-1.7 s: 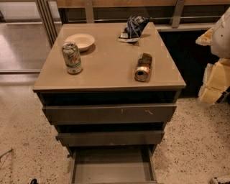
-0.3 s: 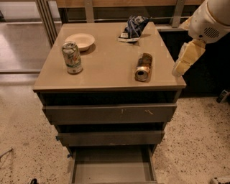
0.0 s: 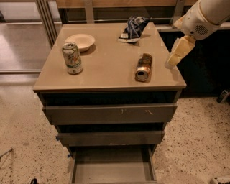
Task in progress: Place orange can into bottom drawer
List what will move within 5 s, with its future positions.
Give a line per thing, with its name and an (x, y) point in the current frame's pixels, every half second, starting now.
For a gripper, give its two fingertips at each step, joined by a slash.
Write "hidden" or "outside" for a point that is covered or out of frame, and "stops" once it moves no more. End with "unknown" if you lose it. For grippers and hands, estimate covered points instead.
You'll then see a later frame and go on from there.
robot gripper with yellow fingers: (168, 66)/(174, 24) (166, 65)/(173, 24) (162, 66)/(167, 27) (155, 68)/(159, 32) (148, 73)/(152, 40) (144, 75)/(148, 44) (141, 77)/(145, 48) (138, 79)/(142, 51) (137, 77)/(142, 52) (138, 78)/(143, 52) (142, 80)/(144, 53)

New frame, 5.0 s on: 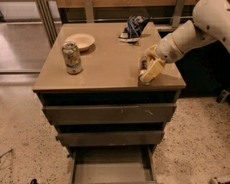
orange can: (147, 70) (148, 72) (150, 73) (155, 94) (160, 115) (162, 130) (160, 138) (156, 149) (148, 163) (146, 166) (140, 169)
robot gripper with yellow fingers: (142, 80)/(144, 53) (144, 83)/(146, 54) (146, 87)/(147, 55) (150, 110)/(151, 76) (155, 132)/(155, 97) (158, 148)/(157, 113) (156, 156)/(155, 121) (153, 167)/(151, 132) (146, 179)/(144, 147) (144, 182)/(142, 151) (138, 183)/(136, 153)

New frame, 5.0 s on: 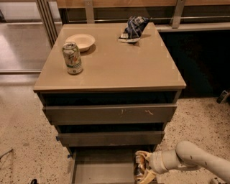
orange can: (140, 169) (135, 171) (132, 172) (129, 171) (124, 169) (121, 167) (119, 166) (117, 165) (115, 164) stops
robot gripper with yellow fingers: (138, 183)/(136, 153) (134, 183)/(131, 156) (132, 183)/(128, 157) (128, 183)/(125, 157) (122, 181)/(121, 155) (119, 179)/(118, 154) (116, 178)/(116, 153) (115, 176)/(114, 152) (113, 175)/(113, 151) stops

